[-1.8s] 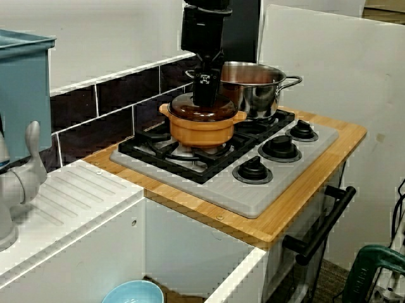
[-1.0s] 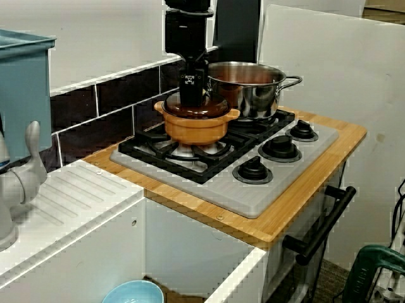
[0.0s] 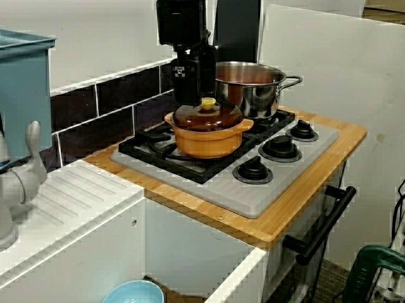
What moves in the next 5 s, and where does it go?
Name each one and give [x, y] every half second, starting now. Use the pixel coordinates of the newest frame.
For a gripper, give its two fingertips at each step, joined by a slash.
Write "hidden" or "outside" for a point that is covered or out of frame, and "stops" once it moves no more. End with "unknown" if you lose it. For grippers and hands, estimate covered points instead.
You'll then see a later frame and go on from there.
orange casserole pot: [208, 134] [209, 133] [210, 132] [211, 131] [213, 131] [215, 130] [217, 129] [217, 129] [217, 129] [214, 131] [211, 134]
brown lid with yellow knob: [208, 115] [209, 114] [210, 113] [211, 113] [213, 112] [215, 111] [218, 110] [218, 110] [218, 110] [216, 112] [213, 115]
black robot gripper: [187, 104]/[206, 93] [189, 104]/[207, 93] [191, 103]/[208, 93] [193, 103]/[209, 93] [196, 103]/[214, 92] [201, 104]/[220, 91] [205, 104]/[226, 89] [205, 105]/[225, 90] [205, 106]/[224, 92] [190, 107]/[210, 92] [166, 110]/[187, 93]

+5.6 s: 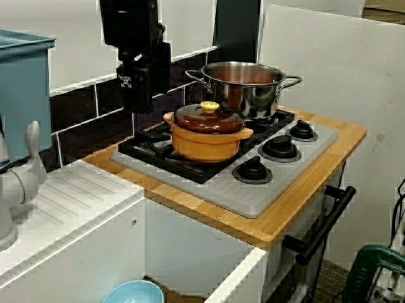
black robot gripper: [137, 112]/[160, 93] [157, 110]/[178, 92] [178, 107]/[197, 90] [188, 97]/[207, 81] [196, 93]/[213, 78] [200, 96]/[214, 85] [199, 99]/[211, 91] [192, 104]/[202, 96] [184, 109]/[194, 102] [170, 102]/[180, 96] [167, 98]/[177, 92]

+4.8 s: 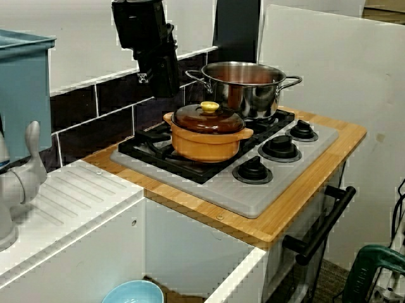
orange casserole pot: [207, 138] [207, 138] [207, 138] [207, 138] [207, 138] [207, 138] [205, 142] [199, 152] [178, 193] [135, 281] [127, 299]
brown lid with yellow knob: [209, 118] [209, 118] [209, 118] [209, 118] [209, 118] [209, 118] [206, 122] [199, 132] [195, 138] hidden hidden
black robot gripper: [161, 98]/[171, 92] [177, 98]/[186, 92] [192, 98]/[201, 92] [208, 98]/[215, 92] [214, 100]/[221, 93] [217, 103]/[224, 96] [215, 105]/[222, 98] [206, 106]/[213, 100] [198, 106]/[206, 100] [193, 102]/[201, 96] [179, 116]/[187, 110]

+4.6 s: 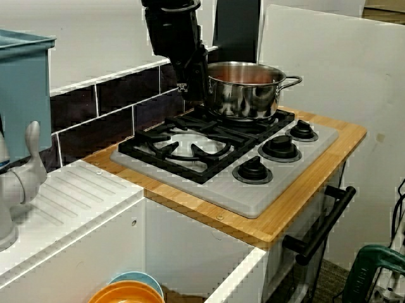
black robot gripper: [192, 101]/[200, 95] [176, 119]/[184, 113] [160, 138]/[168, 132] [152, 157]/[159, 150] [149, 176]/[156, 168] [147, 193]/[153, 185] [145, 204]/[152, 195] [134, 217]/[141, 207] [116, 231]/[124, 220] [114, 228]/[123, 212] [112, 224]/[121, 204]

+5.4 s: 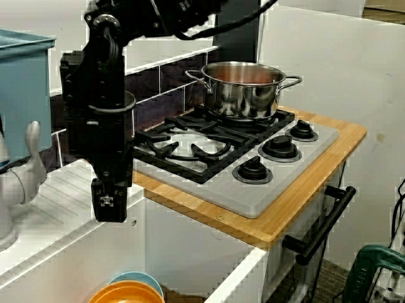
black robot gripper: [110, 222]/[120, 198] [106, 194]/[126, 170] [107, 170]/[133, 147] [114, 151]/[141, 131] [126, 132]/[153, 115] [140, 114]/[167, 100] [158, 102]/[184, 90] [177, 91]/[200, 79] [192, 84]/[214, 73] [207, 79]/[228, 68] [219, 76]/[239, 64]

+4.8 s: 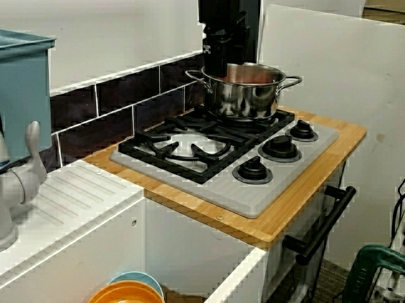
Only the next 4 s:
black robot gripper: [216, 76]/[237, 64] [223, 75]/[243, 64] [231, 74]/[250, 64] [233, 81]/[251, 72] [231, 94]/[248, 84] [229, 101]/[246, 90] stops

